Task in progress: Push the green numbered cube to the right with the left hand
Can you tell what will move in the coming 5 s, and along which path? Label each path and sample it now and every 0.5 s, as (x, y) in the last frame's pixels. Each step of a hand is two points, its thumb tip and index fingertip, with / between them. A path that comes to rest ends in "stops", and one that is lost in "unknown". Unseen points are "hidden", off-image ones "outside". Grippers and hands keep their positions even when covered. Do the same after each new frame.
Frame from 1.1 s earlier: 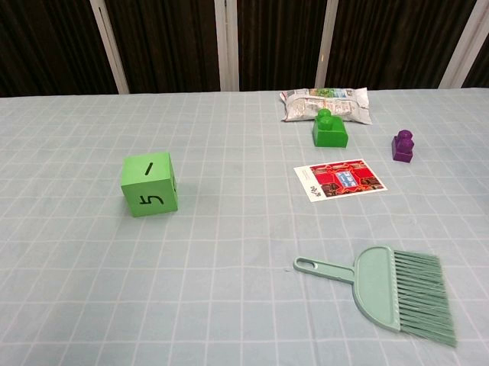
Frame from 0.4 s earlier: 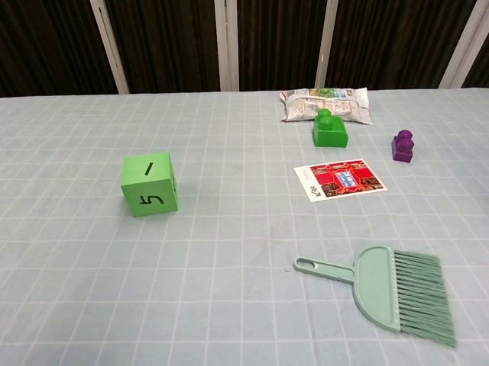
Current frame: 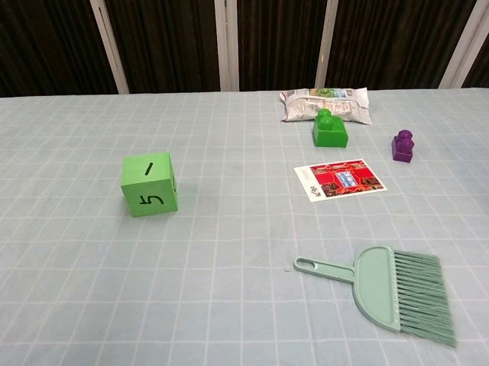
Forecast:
green numbered cube: (150, 184) (150, 184) (150, 184) (153, 185) (162, 185) (172, 184) (177, 182) stops
left hand: outside (4, 170)/(25, 134) (59, 201)/(99, 181) (85, 208)/(122, 188) (103, 213)/(142, 192) (128, 219)/(165, 199) (160, 221)/(195, 202) (168, 219)/(202, 200) (156, 216)/(193, 197) (116, 203)/(157, 180) (64, 183)/(109, 156)

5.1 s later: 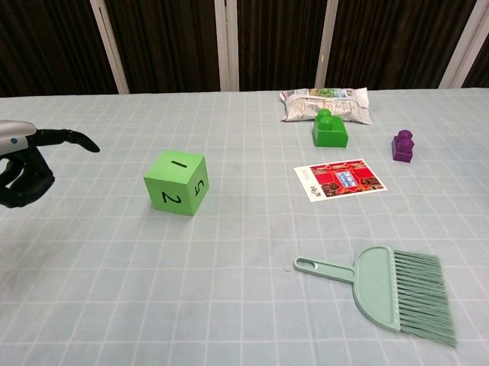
green numbered cube: (177, 182) (177, 182) (177, 182) (181, 183) (193, 186) (204, 190) (212, 189) (217, 187) stops
left hand: (53, 179)/(99, 151) (75, 184)/(113, 150) (98, 204)/(134, 171) (117, 212)/(152, 178) (132, 224)/(171, 189) (149, 232)/(192, 197) (168, 231)/(210, 196) (184, 231)/(224, 197) (188, 232)/(228, 204) (131, 204)/(169, 164) (49, 159)/(83, 92)

